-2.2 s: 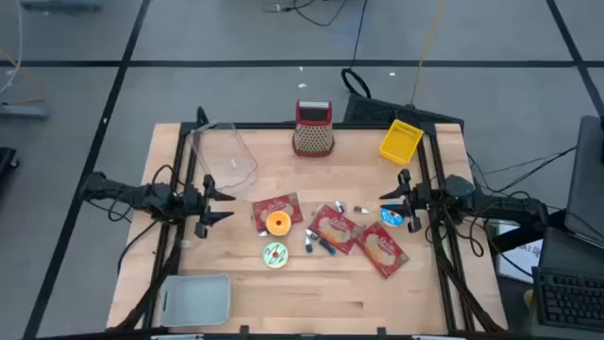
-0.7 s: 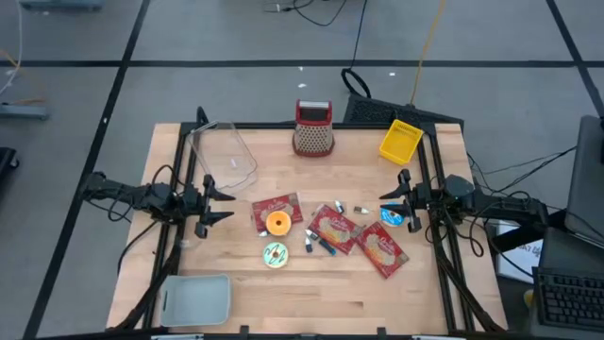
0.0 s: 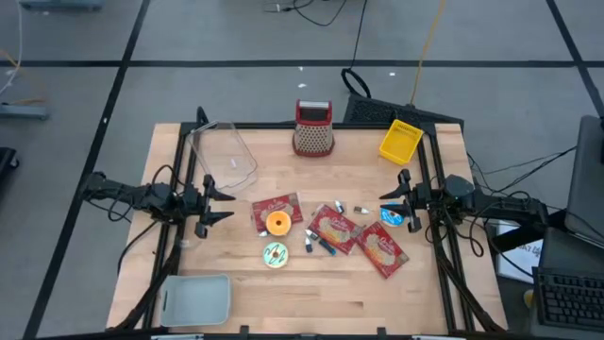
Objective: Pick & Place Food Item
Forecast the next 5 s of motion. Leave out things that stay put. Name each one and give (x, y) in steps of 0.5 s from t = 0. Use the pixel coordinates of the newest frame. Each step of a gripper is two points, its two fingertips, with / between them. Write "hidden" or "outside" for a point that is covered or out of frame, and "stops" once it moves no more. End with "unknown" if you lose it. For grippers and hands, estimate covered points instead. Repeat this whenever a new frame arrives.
robot's right gripper: (378, 209)/(377, 203) (378, 209)/(377, 203) (379, 207)/(378, 201) (390, 193)/(388, 188) (374, 200)/(376, 188) (396, 205)/(405, 195) (397, 209)/(406, 199) (400, 213)/(410, 204) (393, 215)/(403, 207) (393, 214)/(404, 208) (394, 209)/(405, 203)

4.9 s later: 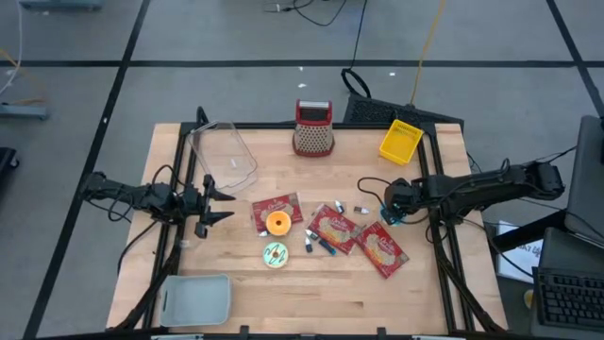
blue frosted toy donut: (393, 214) (393, 214) (393, 214) (393, 214) (380, 211) (361, 200) (360, 169) (366, 139) (372, 127) (383, 127) (394, 132)
robot's right gripper: (394, 211)/(405, 205) (394, 210)/(405, 203) (394, 210)/(404, 203) (394, 209)/(400, 205) (380, 209)/(384, 205) (359, 196)/(361, 192) (353, 165)/(354, 161) (365, 131)/(367, 126) (371, 122)/(376, 118) (390, 122)/(397, 118) (395, 129)/(402, 126)

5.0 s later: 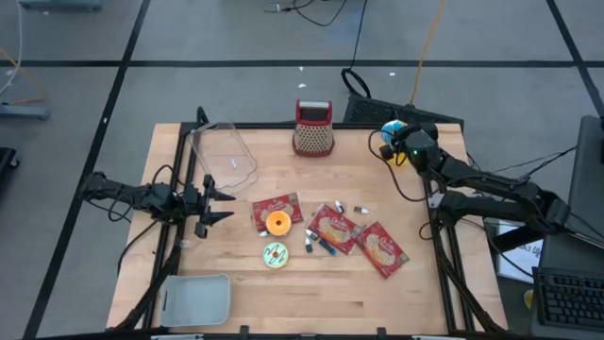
blue frosted toy donut: (394, 132) (397, 133) (394, 142) (394, 142) (394, 142) (396, 144) hidden hidden hidden (397, 145) (397, 145)
robot's right gripper: (395, 129)/(402, 126) (400, 131)/(405, 129) (401, 137)/(405, 136) (400, 139)/(406, 136) (397, 140)/(410, 134) (392, 141)/(404, 136) (388, 145)/(400, 139) (391, 143)/(398, 139) (399, 141)/(401, 140) (403, 146)/(405, 144) (402, 147)/(404, 145)

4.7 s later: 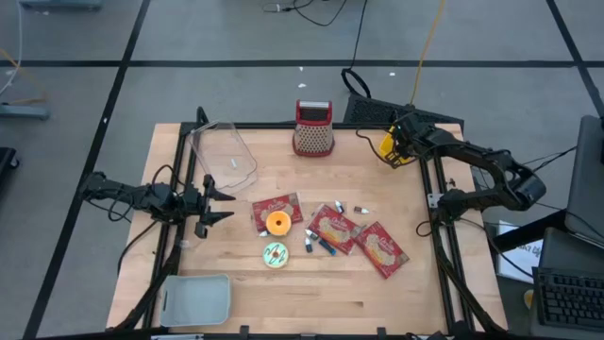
robot's left gripper: (236, 200)/(234, 213) (236, 200)/(234, 213) (236, 200)/(234, 213) (236, 200)/(234, 213) (236, 200)/(234, 213) (236, 200)/(234, 213) (236, 200)/(234, 213) (236, 200)/(234, 213) (236, 200)/(234, 213) (224, 189)/(220, 202) (236, 187)/(233, 195)
robot's right gripper: (403, 147)/(404, 146) (401, 148)/(406, 145) (399, 149)/(410, 142) (377, 151)/(386, 145) (345, 172)/(349, 162) (333, 208)/(333, 195) (315, 235)/(312, 221) (330, 226)/(328, 212) (369, 216)/(365, 202) stops

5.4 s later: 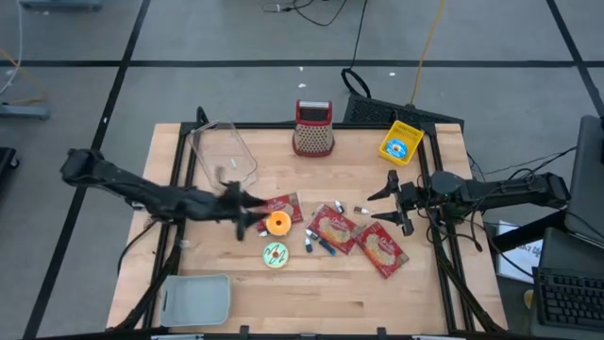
orange frosted toy donut: (278, 223) (278, 223) (278, 217) (277, 214) (279, 213) (285, 210) (305, 218) (316, 229) (319, 236) stops
robot's left gripper: (270, 204)/(273, 215) (287, 229)/(288, 242) (277, 221)/(280, 233) (276, 213)/(279, 226) (278, 214)/(281, 226) (282, 212)/(284, 218) (312, 223)/(312, 228) (318, 229)/(317, 234) (322, 237)/(322, 241) stops
robot's right gripper: (372, 215)/(368, 200) (371, 215)/(367, 200) (370, 216)/(366, 201) (370, 216)/(366, 201) (370, 216)/(366, 201) (370, 216)/(366, 201) (367, 215)/(364, 200) (355, 210)/(351, 194) (346, 229)/(340, 212) (333, 240)/(326, 224) (328, 241)/(323, 228)

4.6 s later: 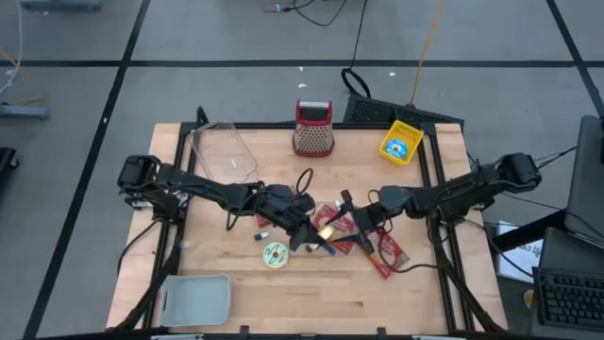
orange frosted toy donut: (322, 237) (322, 238) (322, 237) (323, 238) (334, 212) (355, 170) (385, 141) (399, 137) stops
robot's left gripper: (324, 239)/(325, 241) (325, 239)/(325, 242) (325, 239)/(324, 246) (323, 222)/(321, 231) (319, 201)/(313, 216) (296, 179)/(299, 197) (271, 172)/(276, 191) (267, 175)/(273, 191) stops
robot's right gripper: (331, 241)/(325, 225) (328, 239)/(324, 229) (327, 236)/(325, 232) (327, 237)/(326, 234) (335, 225)/(334, 222) (358, 168)/(359, 166) (393, 142)/(395, 141) (402, 143)/(404, 142) (398, 145)/(401, 144) (394, 143)/(403, 140) (395, 134)/(405, 131)

